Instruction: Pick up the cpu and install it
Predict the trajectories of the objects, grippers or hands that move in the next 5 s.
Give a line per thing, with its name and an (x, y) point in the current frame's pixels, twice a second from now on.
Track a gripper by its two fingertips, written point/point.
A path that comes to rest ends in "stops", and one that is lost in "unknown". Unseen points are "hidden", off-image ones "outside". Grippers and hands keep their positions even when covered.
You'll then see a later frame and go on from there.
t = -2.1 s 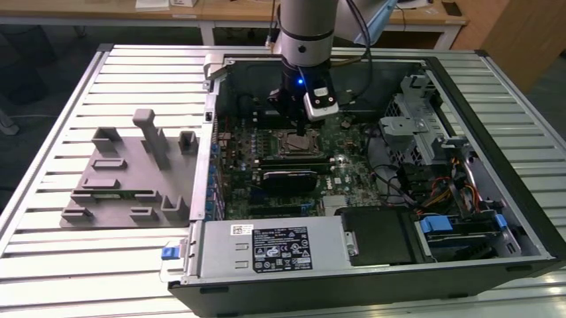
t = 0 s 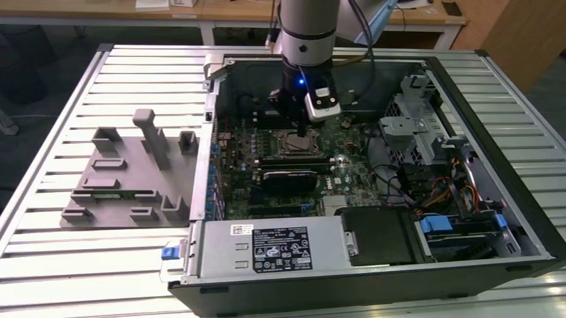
gripper: (301, 138)/(301, 138) (302, 143)/(302, 143) (302, 147)/(302, 147) (303, 150)/(303, 150) (302, 151)/(301, 151) (299, 152)/(299, 152) (294, 153)/(294, 153) (290, 154)/(289, 154) stops

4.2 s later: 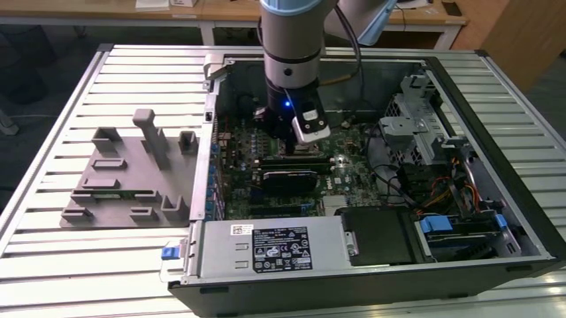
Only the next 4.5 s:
gripper: (289, 154)/(289, 154) (288, 156)/(288, 156) (287, 156)/(286, 156) (285, 155)/(285, 155) (284, 157)/(284, 157) (283, 156)/(282, 156) (282, 156)/(282, 156) stops

